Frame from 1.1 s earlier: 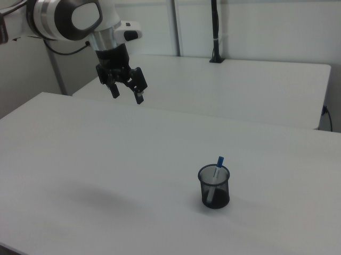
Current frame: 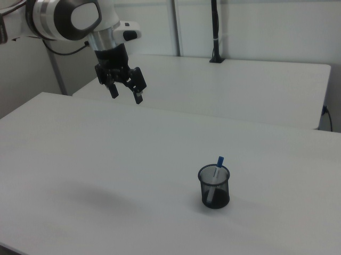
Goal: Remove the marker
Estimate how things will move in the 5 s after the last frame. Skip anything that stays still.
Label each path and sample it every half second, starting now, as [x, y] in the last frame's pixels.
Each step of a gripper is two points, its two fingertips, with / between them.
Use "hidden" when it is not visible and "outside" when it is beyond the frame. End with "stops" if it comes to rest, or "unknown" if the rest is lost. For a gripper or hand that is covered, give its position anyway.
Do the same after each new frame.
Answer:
blue and white marker: [215, 180] [215, 180] [215, 180] [215, 180] [215, 180] [215, 180] [217, 173] [214, 159] [168, 138] [144, 137] [139, 154]
gripper: [140, 102]/[117, 97] [150, 114]/[124, 112] [178, 124]/[153, 121] [211, 134]/[186, 130] [226, 154]/[202, 149] [231, 160]/[212, 157] [225, 162]/[221, 161] [225, 136]/[220, 135] [176, 99]/[171, 98] [147, 127]/[142, 126] [145, 144]/[141, 143]

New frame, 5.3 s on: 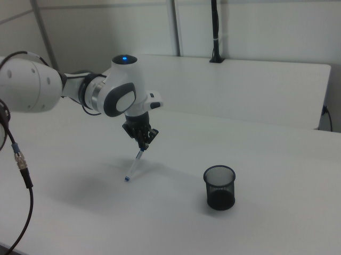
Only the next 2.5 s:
gripper: [146, 148]/[143, 147] [146, 152]/[142, 151] [152, 147]/[136, 142] [141, 112]/[120, 107] [123, 107]/[102, 102] [129, 104]/[108, 99]

